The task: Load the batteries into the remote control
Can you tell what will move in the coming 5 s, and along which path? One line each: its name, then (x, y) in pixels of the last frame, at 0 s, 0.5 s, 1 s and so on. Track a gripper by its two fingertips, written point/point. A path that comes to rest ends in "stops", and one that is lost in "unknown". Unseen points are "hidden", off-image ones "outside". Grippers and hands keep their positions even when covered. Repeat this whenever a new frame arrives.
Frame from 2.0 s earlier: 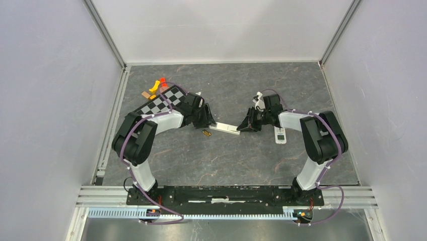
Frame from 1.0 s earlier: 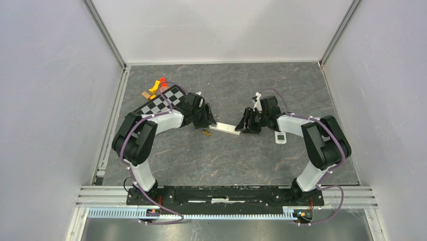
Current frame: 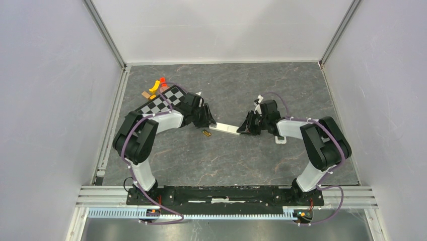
robot's left gripper: (210, 125)/(216, 124) (211, 126)/(215, 124) (211, 126)/(215, 124) (210, 125)/(216, 123) (211, 126)/(219, 124) (211, 127)/(217, 125) (212, 127)/(216, 125) (206, 127)/(214, 124) (191, 120)/(206, 114) (182, 132)/(197, 125) (182, 136)/(197, 129)
robot's right gripper: (238, 131)/(240, 132) (235, 131)/(239, 132) (233, 132)/(239, 133) (229, 130)/(241, 132) (235, 130)/(246, 131) (238, 129)/(242, 130) (237, 130)/(240, 131) (237, 130)/(249, 129) (227, 126)/(237, 116) (224, 130)/(231, 120) (224, 129)/(230, 121)

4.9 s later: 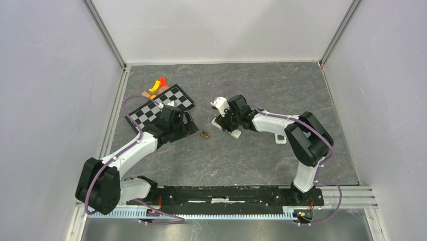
slim white remote control: (226, 128) (233, 125) (259, 109) stops
wider white remote control with display: (280, 130) (280, 130) (280, 130) (280, 130) (280, 130) (278, 130) (263, 116) (239, 99) (233, 97) stops
robot's left gripper: (182, 136)/(197, 129) (182, 136)/(197, 129) (181, 134)/(196, 128) (180, 133)/(196, 126) (177, 126)/(192, 119) (177, 126)/(192, 119) (193, 121)/(205, 117) (220, 110)/(226, 113) (232, 110)/(234, 116) (235, 110)/(237, 114) (224, 103)/(230, 111)
robot's right gripper: (224, 128)/(230, 120) (226, 126)/(230, 122) (256, 106)/(262, 105) (254, 106)/(267, 105) (272, 123)/(288, 124) (275, 129)/(284, 130) (256, 110)/(263, 111) (236, 99)/(237, 95) (230, 98)/(229, 95) (229, 98)/(228, 94) (232, 80)/(243, 77)

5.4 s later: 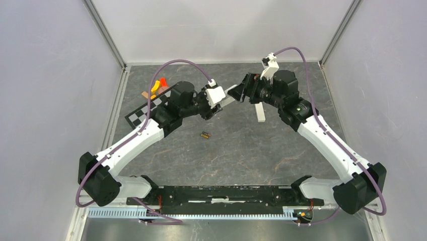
wider white remote control with display: (229, 97) (232, 94) (236, 92) (235, 93) (232, 97) (223, 113) (222, 132) stops
robot's left gripper: (217, 98)/(222, 108) (217, 96)/(222, 108) (211, 90)/(226, 100) (223, 92)/(225, 92) (225, 97)/(225, 97) (218, 115)/(220, 114) (218, 131)/(221, 130) stops
robot's right gripper: (229, 92)/(242, 91) (229, 94)/(231, 94) (241, 89)/(242, 89) (241, 90)/(241, 89) (238, 93)/(238, 92) (240, 108)/(249, 109) (236, 129)/(242, 130) (231, 134)/(236, 135) (230, 134)/(234, 136) stops

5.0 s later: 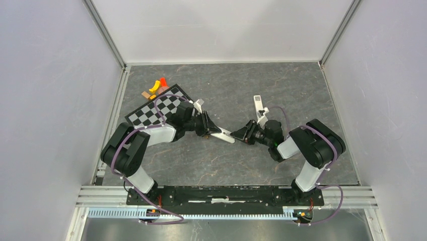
wider white remote control with display: (222, 134) (220, 134) (220, 134) (219, 134) (219, 134) (215, 135) (215, 128) (216, 120) (193, 120) (175, 121) (169, 121)
robot's left gripper: (219, 133)/(221, 132) (217, 132)/(220, 131) (217, 132)/(220, 132) (211, 130)/(214, 130) (213, 131)/(215, 133) (213, 132)/(216, 140) (216, 115)/(220, 120) (217, 110)/(218, 111) (187, 108)/(191, 107) (167, 113)/(171, 112) (164, 112)/(168, 111)
robot's right gripper: (230, 134)/(232, 136) (230, 133)/(232, 134) (237, 132)/(241, 133) (235, 132)/(245, 132) (223, 145)/(225, 131) (219, 148)/(219, 144) (215, 136)/(215, 134) (214, 135)/(214, 132) (215, 129)/(220, 124) (197, 127)/(200, 125) (200, 136)/(204, 133)

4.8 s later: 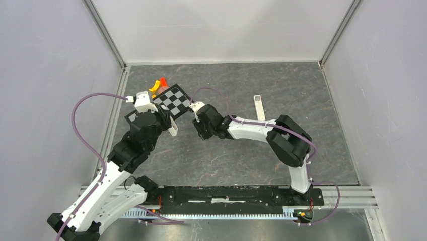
wider white remote control with display: (169, 121) (169, 121) (169, 121) (172, 122) (203, 124) (218, 127) stops
small black and gold battery: hidden hidden hidden hidden (229, 121) (226, 125) (223, 128) (222, 130) (221, 133) (220, 131) (219, 129)
robot's left gripper: (164, 112)/(168, 111) (164, 112)/(168, 111) (164, 112)/(168, 111) (168, 112)/(172, 111) (202, 115)/(205, 115) (218, 117)/(220, 116) (218, 119)/(220, 118) (218, 120)/(220, 119) (218, 120)/(220, 118) (217, 119)/(219, 118) (215, 117)/(217, 115)
robot's right gripper: (200, 134)/(203, 132) (200, 137)/(204, 134) (202, 135)/(202, 135) (206, 132)/(206, 132) (226, 119)/(226, 119) (223, 116)/(223, 116) (222, 120)/(222, 120) (220, 122)/(220, 122) (219, 125)/(220, 125) (218, 128)/(223, 123) (223, 123)/(234, 123)

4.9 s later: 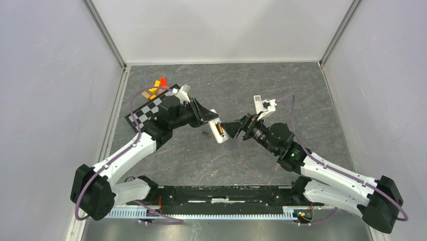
wider white remote control with display: (218, 127) (216, 124) (216, 123) (215, 123) (213, 123) (212, 124) (210, 124) (210, 127) (210, 129) (208, 129) (206, 128)
small black and gold battery: (220, 129) (219, 127) (218, 126) (217, 126) (216, 127) (214, 127) (212, 127) (211, 131) (211, 133) (209, 133) (207, 132)
robot's left gripper: (215, 117)/(218, 116) (214, 114)/(216, 113) (214, 113)/(216, 112) (213, 113)/(215, 113) (213, 113)/(215, 113) (213, 112)/(214, 112) (209, 112)/(211, 112) (211, 116)/(213, 117) (212, 119)/(213, 119) (209, 117)/(211, 118) (201, 117)/(204, 118)
robot's right gripper: (222, 123)/(233, 121) (223, 127)/(228, 135) (217, 121)/(218, 131) (214, 121)/(213, 130) (212, 122)/(211, 131) (211, 123)/(210, 129) (215, 122)/(213, 130) (214, 126)/(219, 124) (212, 129)/(217, 124) (210, 126)/(214, 123) (214, 128)/(221, 123)

